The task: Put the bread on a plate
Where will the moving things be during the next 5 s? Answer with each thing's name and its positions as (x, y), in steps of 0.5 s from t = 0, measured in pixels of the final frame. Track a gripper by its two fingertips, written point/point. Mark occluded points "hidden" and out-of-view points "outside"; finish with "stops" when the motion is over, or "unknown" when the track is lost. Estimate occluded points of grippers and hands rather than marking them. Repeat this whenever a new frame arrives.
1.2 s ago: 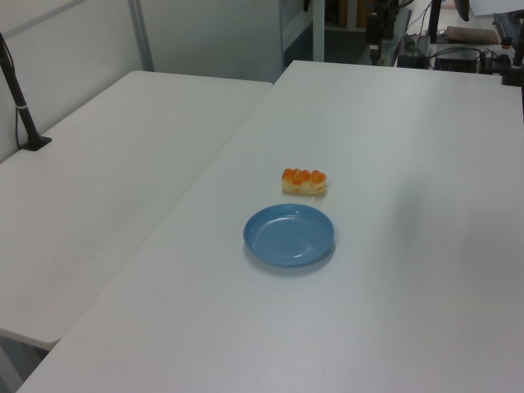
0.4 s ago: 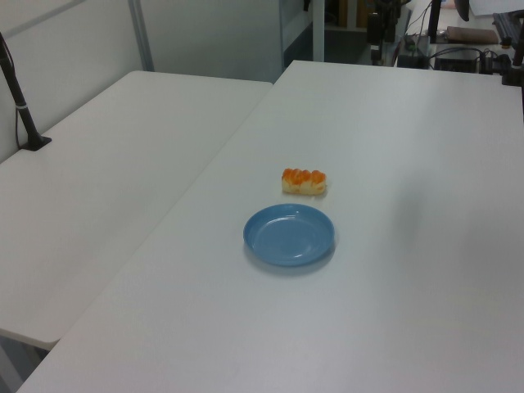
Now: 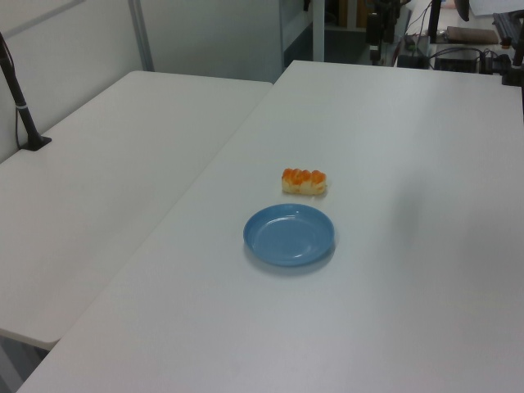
orange-topped bread loaf: (304, 182) (304, 182) (304, 182) (304, 182) (304, 182) (303, 181) (299, 179) (295, 185) (292, 217) (289, 227) (289, 227)
gripper: (388, 42)/(375, 59) (375, 48)/(362, 64) (339, 91)/(328, 109) (313, 145)/(302, 164) (314, 162)/(303, 181) (309, 176)/(299, 195) (302, 176)/(296, 188) (297, 181)/(290, 194) (294, 218)/(285, 233) (290, 206)/(276, 230) (330, 101)/(317, 122)

